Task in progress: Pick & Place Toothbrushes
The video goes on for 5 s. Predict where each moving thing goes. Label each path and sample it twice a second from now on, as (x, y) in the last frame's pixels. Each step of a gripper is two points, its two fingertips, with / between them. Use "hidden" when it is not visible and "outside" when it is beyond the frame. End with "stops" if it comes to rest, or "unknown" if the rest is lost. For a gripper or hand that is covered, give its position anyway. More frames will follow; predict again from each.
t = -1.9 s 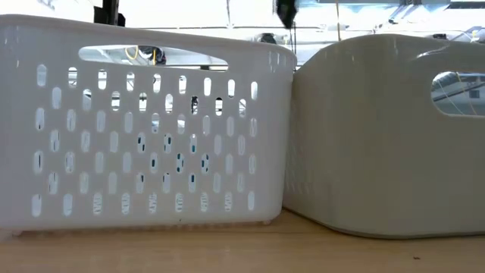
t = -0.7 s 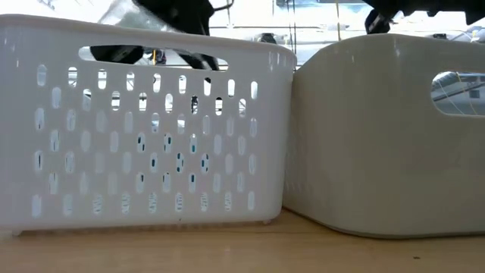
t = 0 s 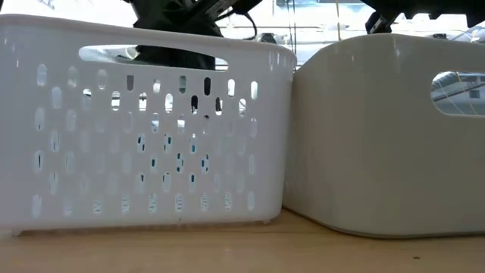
white perforated basket: (142, 125) (136, 124) (132, 124) stops
green and white toothbrush pack: (145, 110) (136, 129) (127, 143) (114, 182) (114, 186) stops
left gripper: (171, 114)/(205, 118) (167, 121)/(199, 125) (158, 120)/(189, 123) (102, 69)/(183, 72) (78, 36)/(138, 37) (33, 73)/(73, 69) (7, 108)/(39, 102) (6, 133)/(30, 133) (8, 136)/(28, 136) (8, 130)/(24, 130) (21, 97)/(43, 100)
right gripper: (371, 36)/(383, 38) (371, 36)/(383, 38) (371, 36)/(383, 38) (371, 36)/(383, 38) (372, 36)/(384, 38) (377, 35)/(387, 37) stops

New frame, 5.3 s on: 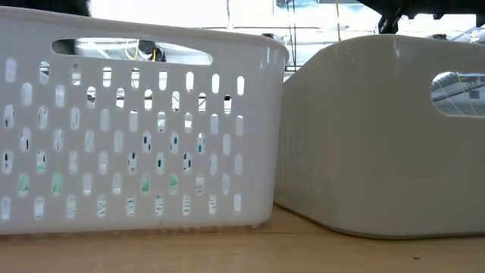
white perforated basket: (132, 124) (132, 124) (132, 124) (139, 126) (143, 127) stops
green and white toothbrush pack: (114, 186) (114, 186) (114, 186) (125, 186) (132, 186) stops
green and white toothbrush pack: (52, 50) (130, 14) (148, 50) (146, 86) (141, 134) (135, 179) stops
left gripper: (42, 61)/(74, 68) (110, 17)/(185, 24) (155, 70)/(208, 79) (163, 98)/(201, 104) (148, 101)/(204, 98) (135, 53)/(209, 36) (159, 32)/(180, 18) (141, 42)/(162, 35) (146, 50)/(165, 41) (150, 58)/(167, 47) (152, 58)/(171, 47)
right gripper: (380, 36)/(391, 38) (380, 36)/(391, 38) (380, 36)/(391, 38) (380, 36)/(391, 38) (380, 36)/(391, 38) (358, 34)/(366, 36) (306, 38)/(311, 42) (275, 58)/(282, 62) (263, 75)/(272, 79) (252, 93)/(261, 97) (241, 93)/(250, 103)

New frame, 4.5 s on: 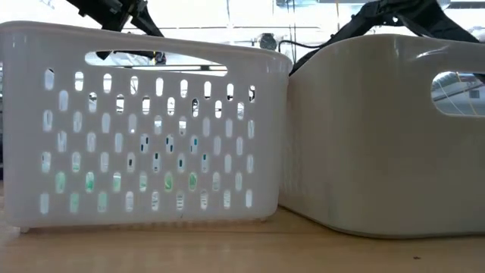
left gripper: (150, 58)/(167, 47) (152, 58)/(171, 47) (155, 59)/(174, 47) (172, 58)/(186, 49) (173, 64)/(183, 52) (175, 60)/(187, 49) (177, 57)/(190, 47) (167, 70)/(194, 61) (182, 97)/(206, 84) (209, 111)/(225, 96) (228, 116)/(243, 101)
right gripper: (252, 93)/(261, 97) (241, 93)/(250, 103) (231, 93)/(239, 109) (241, 106)/(250, 97) (239, 108)/(250, 97) (235, 103)/(246, 103) (231, 98)/(241, 108) (229, 95)/(239, 110) (243, 60)/(251, 80) (263, 50)/(273, 66) (286, 54)/(292, 63)

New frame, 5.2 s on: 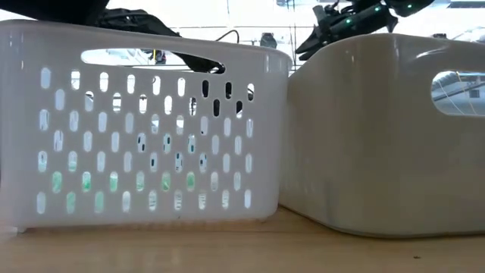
white perforated basket: (141, 127) (141, 127) (142, 127) (142, 127) (142, 127) (142, 127) (142, 127) (134, 124) (123, 120) stops
green and white toothbrush pack: (130, 186) (130, 186) (131, 186) (131, 186) (131, 186) (131, 186) (131, 186) (118, 189) (102, 193) stops
green and white toothbrush pack: (133, 181) (133, 181) (134, 181) (134, 181) (134, 181) (134, 181) (134, 181) (122, 184) (106, 187) stops
left gripper: (235, 117)/(250, 102) (236, 117)/(252, 103) (235, 112)/(252, 99) (228, 110)/(244, 99) (220, 110)/(235, 100) (217, 114)/(232, 102) (217, 115)/(232, 102) (211, 111)/(226, 105) (205, 106)/(220, 108) (195, 114)/(211, 107) (186, 121)/(203, 106)
right gripper: (296, 52)/(299, 59) (297, 55)/(302, 62) (300, 49)/(304, 56) (305, 46)/(309, 53) (312, 44)/(315, 52) (312, 45)/(317, 53) (314, 39)/(318, 47) (315, 38)/(318, 46) (315, 37)/(318, 46) (315, 35)/(318, 44) (314, 33)/(317, 42)

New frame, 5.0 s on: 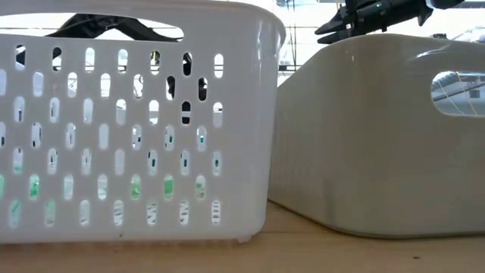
left gripper: (186, 121)/(203, 106) (186, 121)/(202, 107) (186, 121)/(202, 108) (186, 121)/(203, 108) (185, 117)/(202, 104) (186, 109)/(201, 98) (187, 91)/(203, 86) (174, 74)/(192, 71) (155, 65)/(186, 62) (153, 64)/(180, 50) (153, 64)/(180, 50)
right gripper: (314, 33)/(317, 42) (316, 35)/(318, 43) (316, 36)/(319, 44) (316, 36)/(319, 44) (312, 46)/(317, 54) (303, 61)/(310, 69) (284, 68)/(293, 83) (263, 87)/(274, 95) (249, 96)/(260, 105) (242, 99)/(254, 108) (241, 100)/(252, 109)

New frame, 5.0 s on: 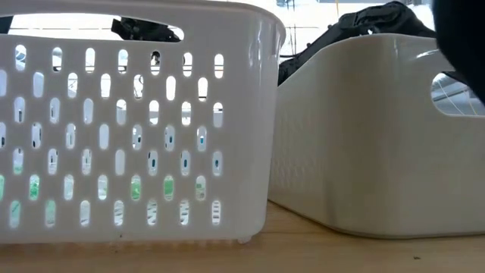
left gripper: (153, 64)/(180, 50) (153, 64)/(180, 50) (155, 64)/(184, 55) (159, 64)/(187, 59) (163, 64)/(189, 61) (166, 66)/(189, 68) (168, 77)/(189, 73) (161, 83)/(179, 88) (155, 78)/(171, 92) (154, 68)/(168, 68) (153, 63)/(167, 54)
right gripper: (241, 100)/(252, 109) (242, 99)/(253, 108) (254, 98)/(264, 107) (264, 99)/(274, 108) (268, 101)/(277, 110) (270, 97)/(280, 106) (270, 81)/(280, 87) (282, 65)/(293, 71) (308, 50)/(317, 62) (327, 40)/(335, 54) (332, 37)/(339, 51)

